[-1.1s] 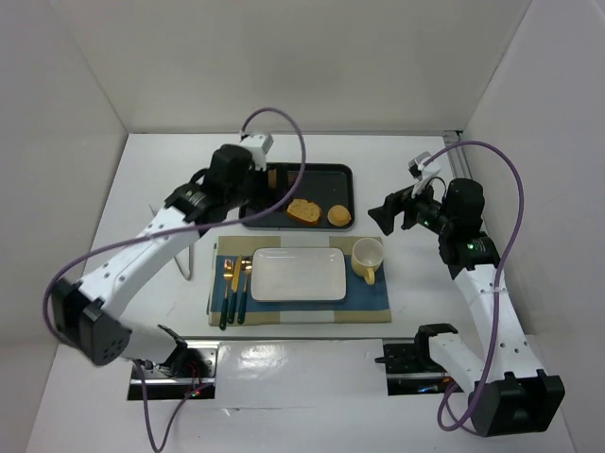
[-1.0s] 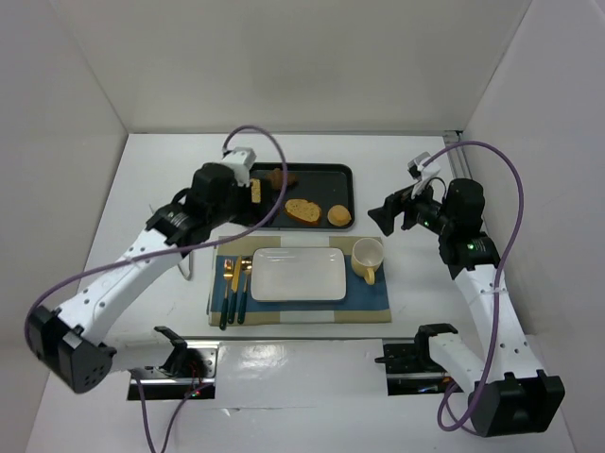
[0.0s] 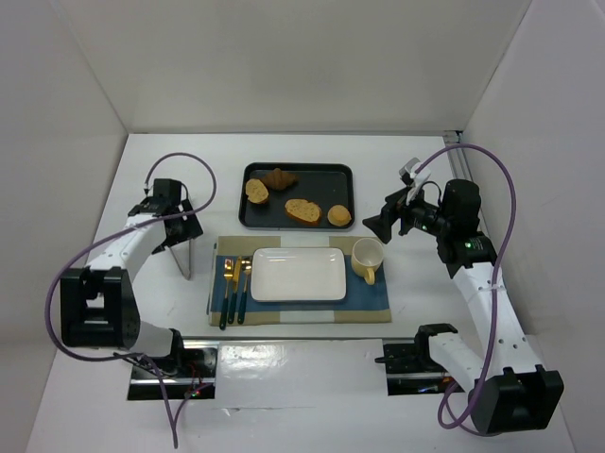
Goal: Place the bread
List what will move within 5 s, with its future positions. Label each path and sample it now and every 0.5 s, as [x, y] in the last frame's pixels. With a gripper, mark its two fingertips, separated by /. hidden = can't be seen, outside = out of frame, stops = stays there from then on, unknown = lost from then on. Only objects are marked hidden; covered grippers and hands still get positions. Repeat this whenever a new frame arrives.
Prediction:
metal tongs: [179, 236] [179, 236] [179, 236] [179, 236] [181, 235] [196, 222] [242, 197] [282, 203] [305, 210] [313, 215] [313, 220]
left gripper: [161, 250]/[199, 235] [158, 248]/[200, 234] [155, 250]/[198, 237] [160, 252]/[199, 242] [169, 249]/[194, 244] [190, 236]/[203, 233] [233, 214]/[241, 209] [269, 214]/[267, 204] [297, 218]/[293, 208] [307, 223]/[303, 213] [308, 229]/[303, 219]

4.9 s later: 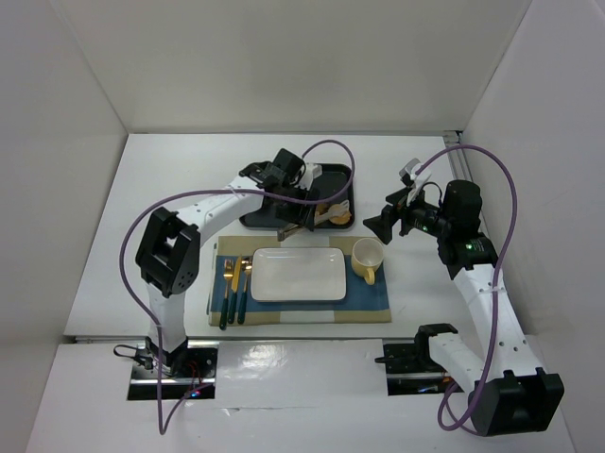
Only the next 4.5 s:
metal tongs: [314, 219] [310, 220] [309, 210] [286, 245] [267, 270] [263, 276] [261, 269] [222, 240] [186, 228] [179, 236]
round bread bun: [339, 215] [340, 213] [342, 200] [320, 230] [300, 257] [296, 263] stops
left gripper: [308, 228]/[303, 218] [307, 228]/[302, 219] [304, 220]/[299, 211] [279, 256]/[272, 248] [261, 282]/[254, 275] [261, 289]/[248, 277] [258, 285]/[242, 271] [215, 257]/[220, 249] [174, 246]/[199, 240] [157, 254]/[195, 245]

